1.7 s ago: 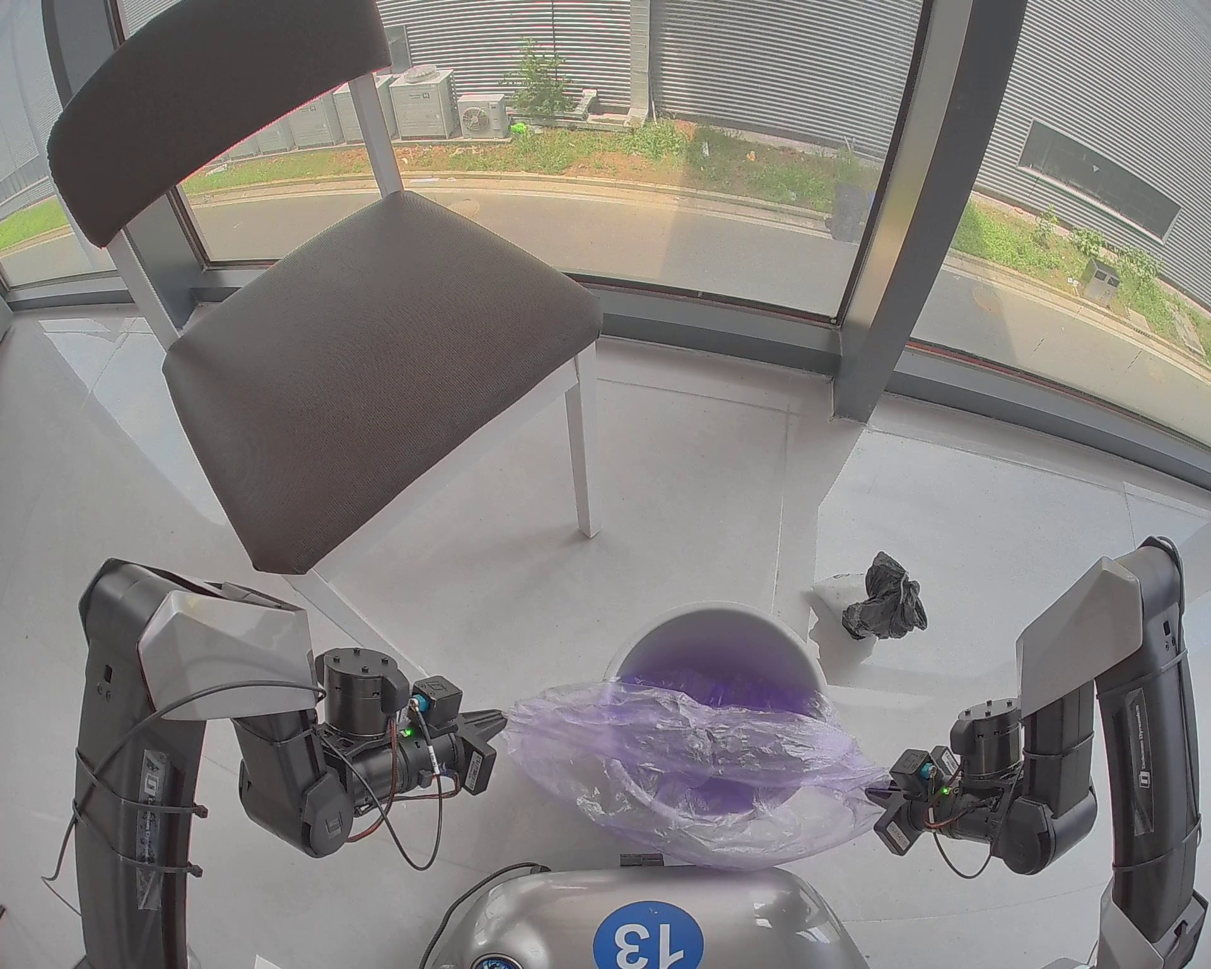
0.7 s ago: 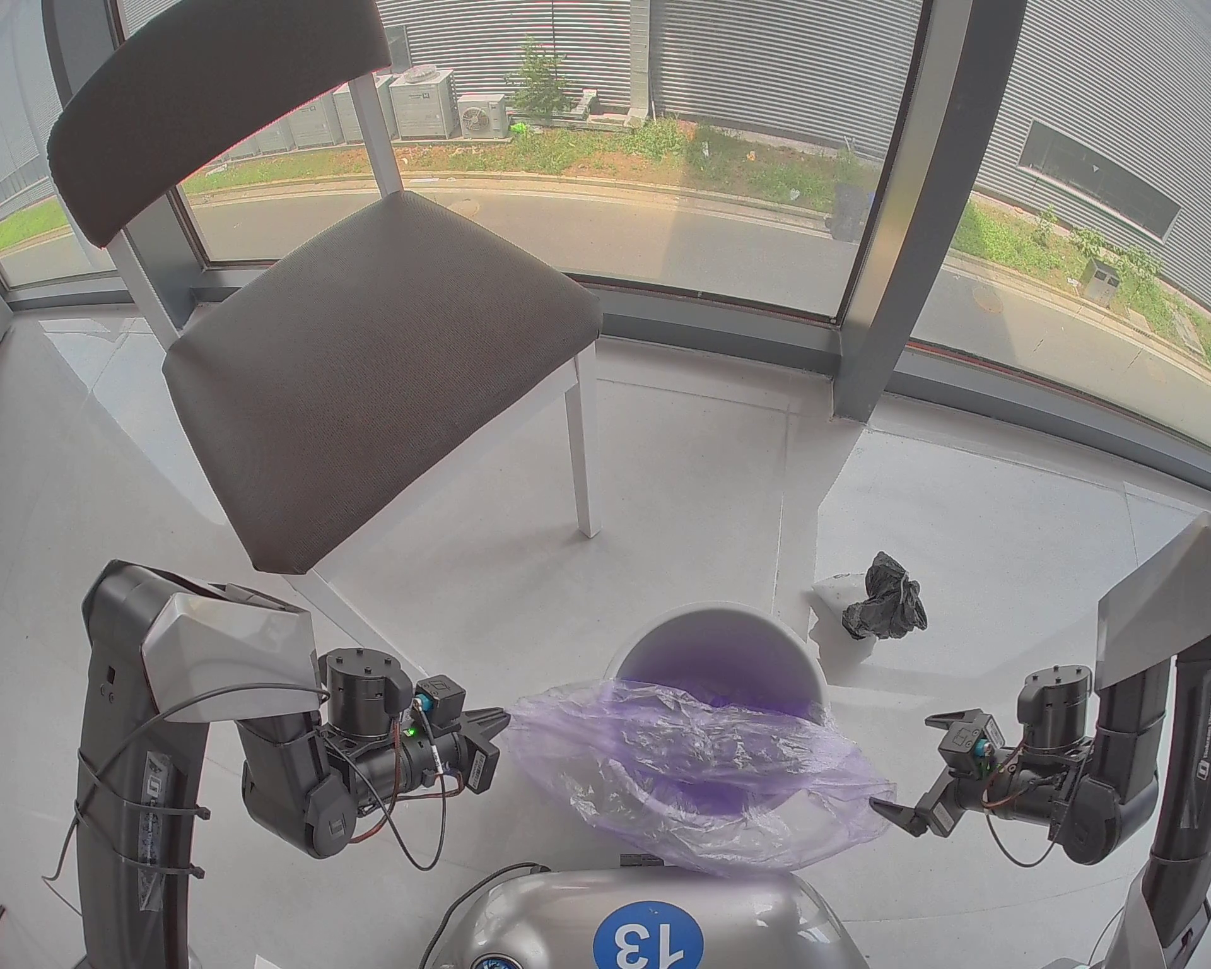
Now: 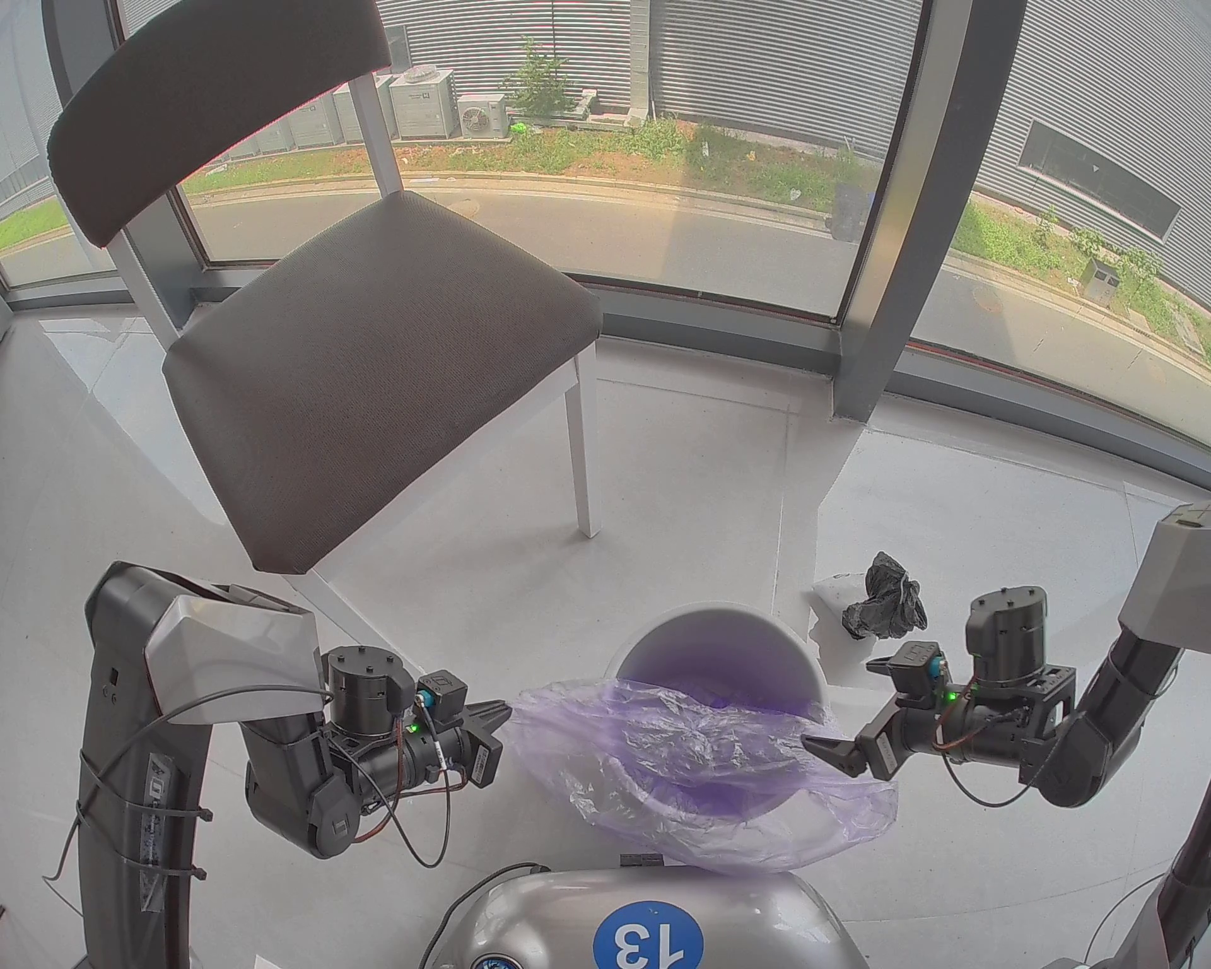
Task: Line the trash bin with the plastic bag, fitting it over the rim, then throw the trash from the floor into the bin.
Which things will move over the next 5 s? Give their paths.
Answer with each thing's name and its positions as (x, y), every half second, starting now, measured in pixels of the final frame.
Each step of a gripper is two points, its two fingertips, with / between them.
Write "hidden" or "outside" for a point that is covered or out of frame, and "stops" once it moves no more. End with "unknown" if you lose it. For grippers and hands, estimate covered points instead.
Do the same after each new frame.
purple plastic bag: (708, 759) (709, 754) (708, 755) (708, 755) (708, 755) (708, 755) (711, 746) (719, 721) (719, 701) (719, 690) (719, 685)
robot's left gripper: (508, 708)/(511, 710) (525, 675)/(528, 677) (481, 658)/(554, 702) (477, 665)/(549, 708) (476, 667)/(547, 710) (476, 667)/(547, 710) (475, 661)/(547, 704) (481, 659)/(543, 706) (469, 656)/(530, 704) stops
robot's right gripper: (794, 737)/(857, 669) (732, 760)/(784, 660) (760, 804)/(795, 701) (742, 812)/(772, 714) (727, 810)/(759, 718) (741, 749)/(744, 741) (759, 685)/(761, 681) (779, 627)/(781, 623) (775, 590)/(777, 586) (766, 565)/(769, 562) (760, 547)/(763, 545)

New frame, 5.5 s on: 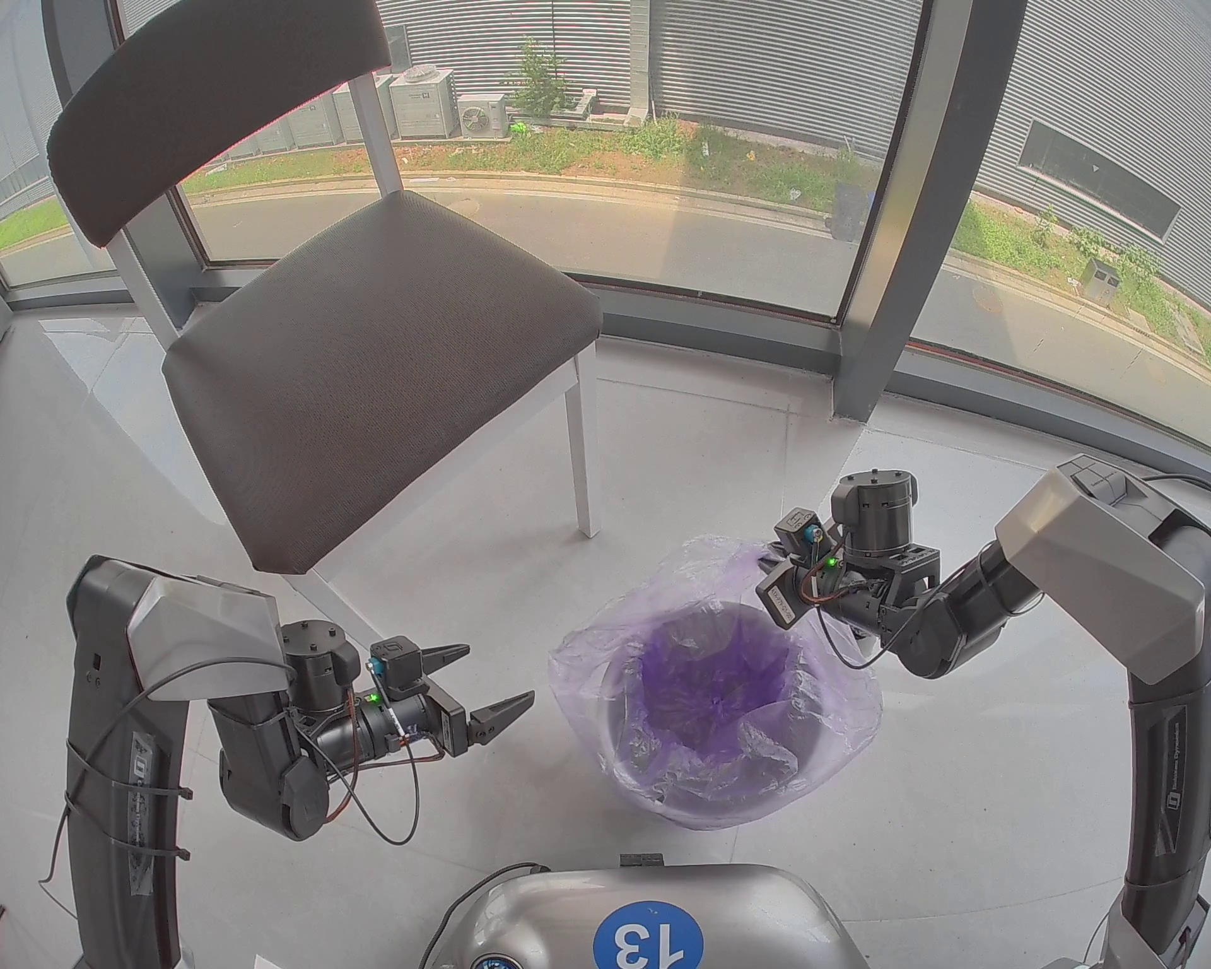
robot's left gripper: (472, 654)/(533, 701) (472, 631)/(542, 672) (508, 608)/(586, 650) (562, 608)/(639, 650) (586, 602)/(661, 647) (568, 568)/(643, 605) (571, 567)/(644, 604) (557, 572)/(628, 607) (523, 562)/(598, 595) (519, 604)/(593, 640) (526, 613)/(598, 650)
robot's right gripper: (754, 563)/(773, 547) (730, 589)/(799, 532) (755, 603)/(828, 549) (788, 602)/(863, 551) (790, 614)/(864, 566) (796, 601)/(868, 557) (798, 595)/(867, 555) (790, 600)/(858, 561) (800, 595)/(871, 566) (824, 619)/(893, 596) (814, 652)/(881, 627)

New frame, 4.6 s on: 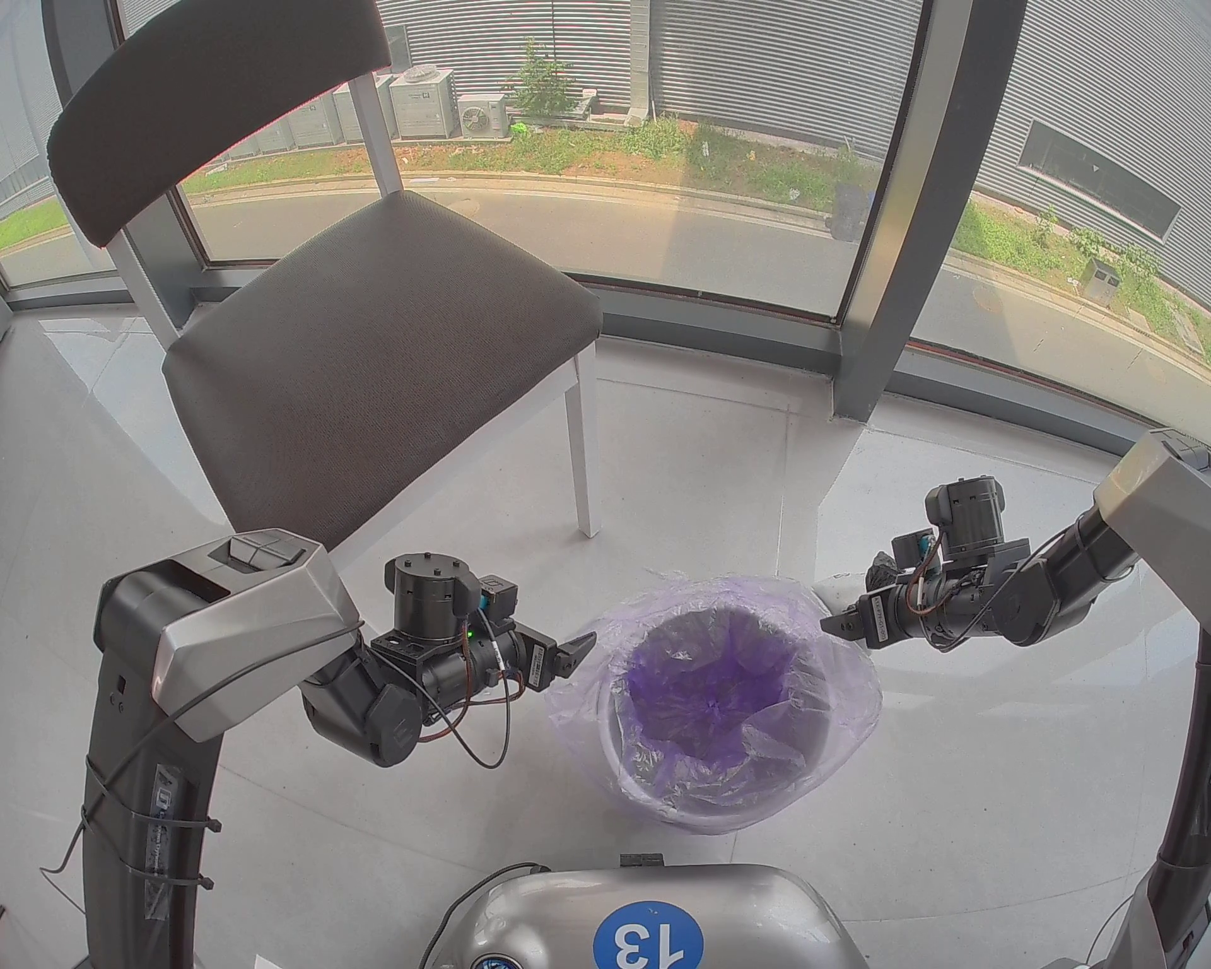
purple plastic bag: (715, 702) (715, 708) (715, 714) (714, 717) (710, 715) (707, 713) (706, 713) (692, 739) (556, 758) (592, 721) (594, 717)
round white trash bin: (715, 713) (712, 718) (709, 722) (708, 724) (708, 722) (707, 721) (706, 721) (700, 756) (541, 771) (577, 725) (587, 727)
robot's left gripper: (520, 606)/(594, 643) (529, 616)/(600, 652) (537, 646)/(605, 683) (509, 627)/(579, 662) (482, 635)/(555, 670) (481, 626)/(556, 661) (462, 606)/(536, 640) (457, 604)/(531, 636) (458, 609)/(531, 642) (462, 617)/(534, 649) (469, 637)/(541, 669)
robot's right gripper: (825, 624)/(894, 602) (810, 653)/(877, 629) (794, 668)/(859, 645) (815, 649)/(881, 627) (860, 667)/(927, 630) (846, 736)/(890, 652) (815, 784)/(850, 701) (802, 757)/(811, 734) (810, 735)/(812, 731) (804, 731)/(805, 728) (768, 722)/(770, 719)

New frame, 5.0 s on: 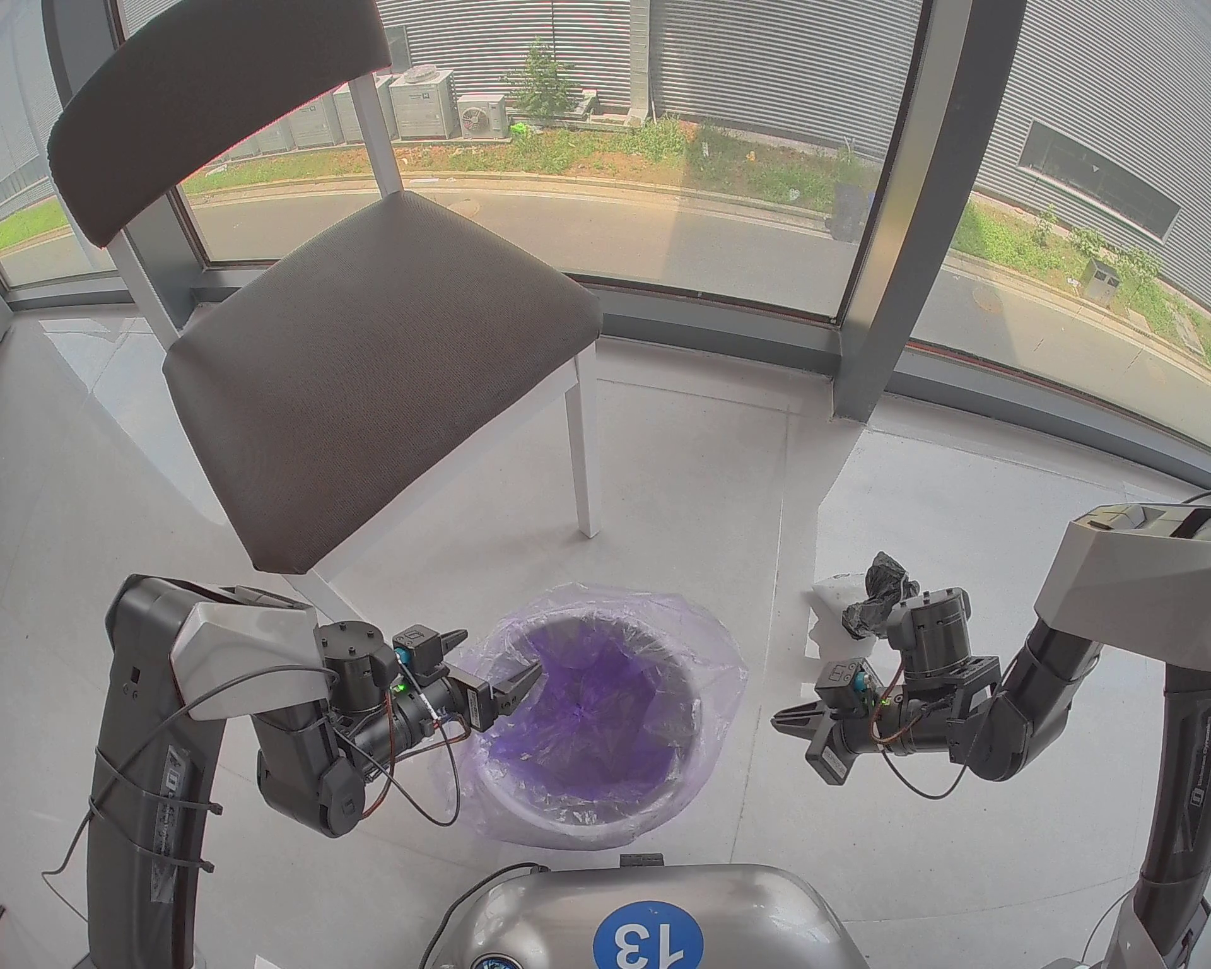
robot's left gripper: (469, 637)/(541, 669) (465, 630)/(537, 662) (460, 622)/(533, 654) (460, 619)/(532, 651) (455, 619)/(527, 650) (439, 616)/(510, 647) (435, 635)/(502, 673) (435, 637)/(502, 676) (437, 639)/(504, 678) (440, 641)/(507, 681) (438, 631)/(506, 673)
robot's right gripper: (768, 722)/(770, 719) (699, 715)/(747, 681) (693, 721)/(758, 678) (715, 699)/(720, 695) (722, 699)/(725, 697) (723, 711)/(726, 709) (745, 665)/(747, 662) (740, 718)/(742, 715) (718, 758)/(720, 753) (734, 822)/(770, 743) (680, 794)/(722, 695)

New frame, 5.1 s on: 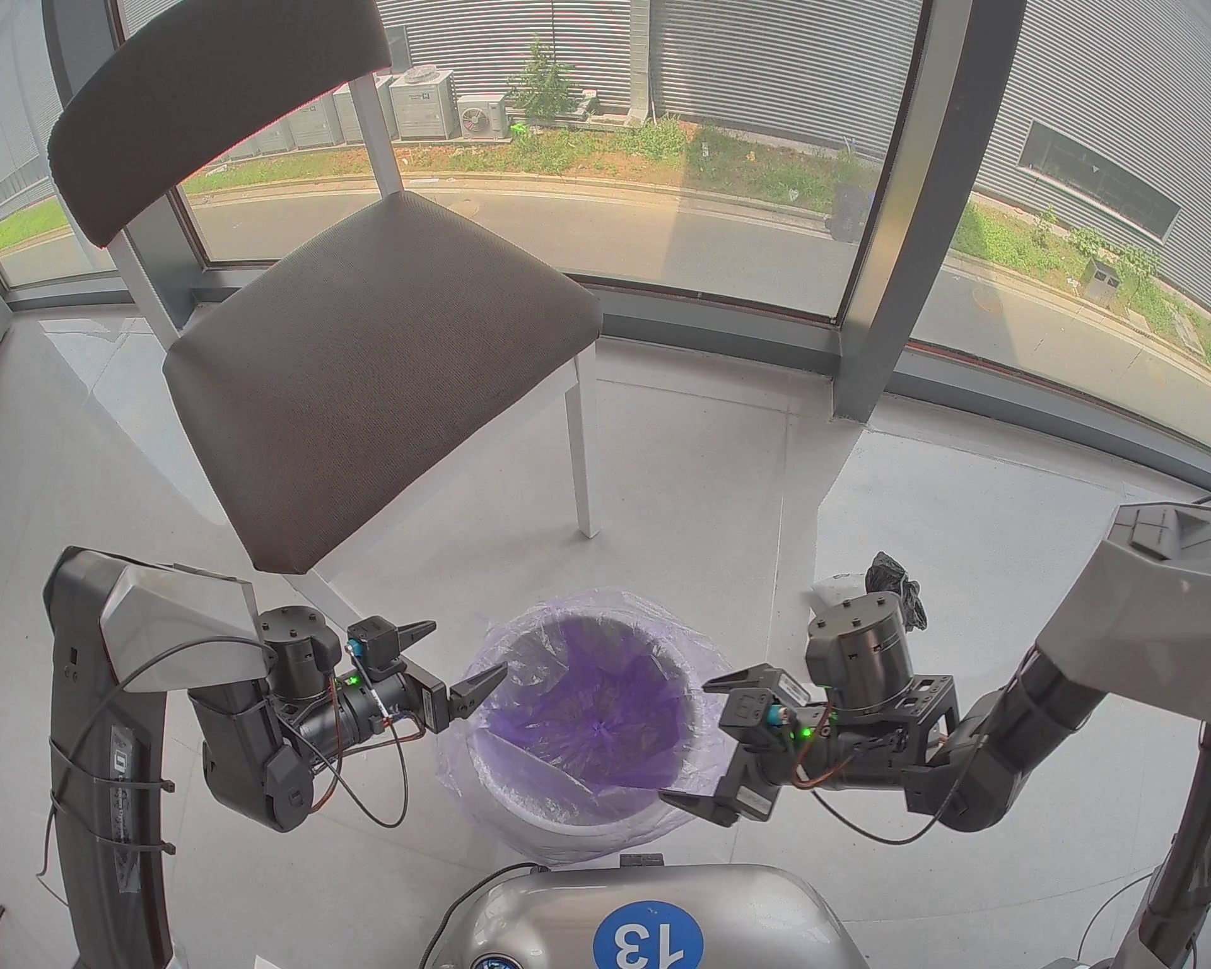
purple plastic bag: (592, 727) (592, 727) (592, 727) (593, 727) (594, 728) (595, 731) (598, 718) (603, 694) (608, 669) (603, 669) (609, 644)
round white trash bin: (585, 723) (585, 723) (585, 723) (585, 723) (585, 723) (585, 723) (589, 711) (596, 688) (604, 660) (604, 656) (605, 636)
robot's right gripper: (646, 790)/(690, 689) (526, 807)/(582, 725) (527, 811)/(582, 737) (558, 785)/(565, 775) (553, 809)/(555, 805) (549, 838)/(552, 834) (559, 851)/(561, 847) (590, 802)/(592, 799) (593, 799)/(595, 795) (595, 793)/(598, 790) (580, 826)/(629, 752)

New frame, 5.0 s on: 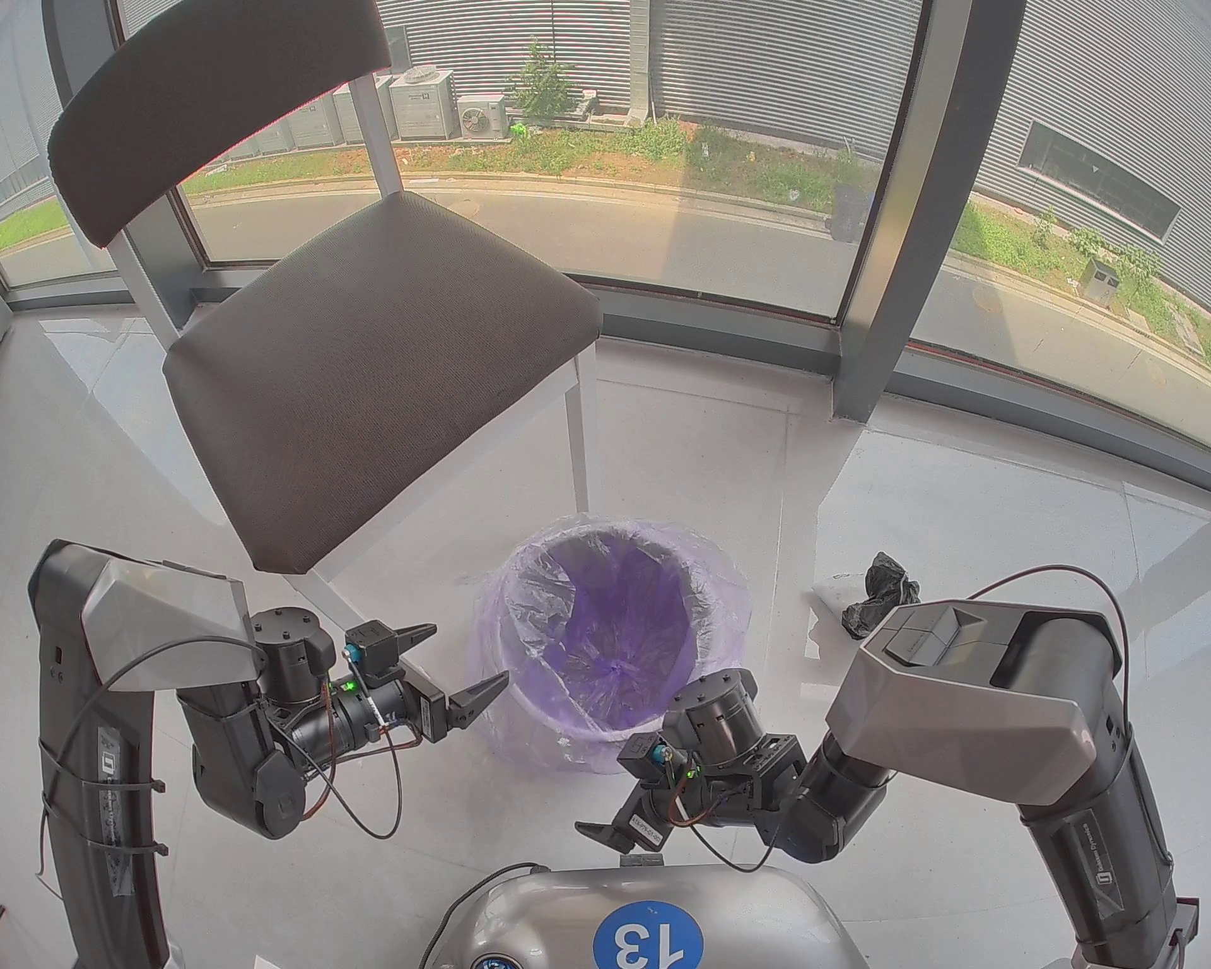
robot's left gripper: (440, 635)/(509, 684) (468, 686)/(532, 751) (478, 711)/(543, 776) (516, 709)/(563, 753) (532, 741)/(535, 744) (518, 698)/(521, 701) (501, 681)/(504, 683) (497, 677)/(501, 679) (506, 662)/(509, 664) (485, 656)/(522, 677) (450, 670)/(511, 713)
robot's right gripper: (580, 826)/(629, 752) (610, 836)/(664, 756) (646, 821)/(714, 739) (715, 829)/(787, 750) (718, 807)/(792, 731) (748, 741)/(822, 676) (781, 692)/(853, 640) (801, 672)/(871, 627) (819, 658)/(886, 620) (828, 652)/(894, 616) (843, 642)/(909, 608)

